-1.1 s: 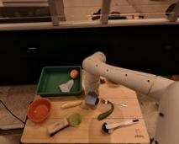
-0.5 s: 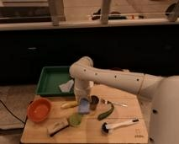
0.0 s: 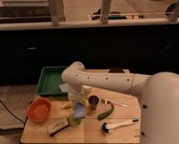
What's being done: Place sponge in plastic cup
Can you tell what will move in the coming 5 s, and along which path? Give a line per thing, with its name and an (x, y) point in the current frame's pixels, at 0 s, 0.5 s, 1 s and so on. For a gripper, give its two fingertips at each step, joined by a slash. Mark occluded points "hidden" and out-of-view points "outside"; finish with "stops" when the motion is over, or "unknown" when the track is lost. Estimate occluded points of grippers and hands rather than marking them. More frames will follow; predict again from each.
blue sponge: (79, 111) (76, 114) (76, 118) stops
robot's right gripper: (78, 110)/(77, 111) (75, 114)/(73, 115) (75, 117)/(73, 118) (82, 115)/(69, 119) (85, 113)/(65, 119) (85, 112)/(65, 119) (86, 110)/(65, 115) (86, 106)/(66, 109) (86, 104)/(66, 107) stops

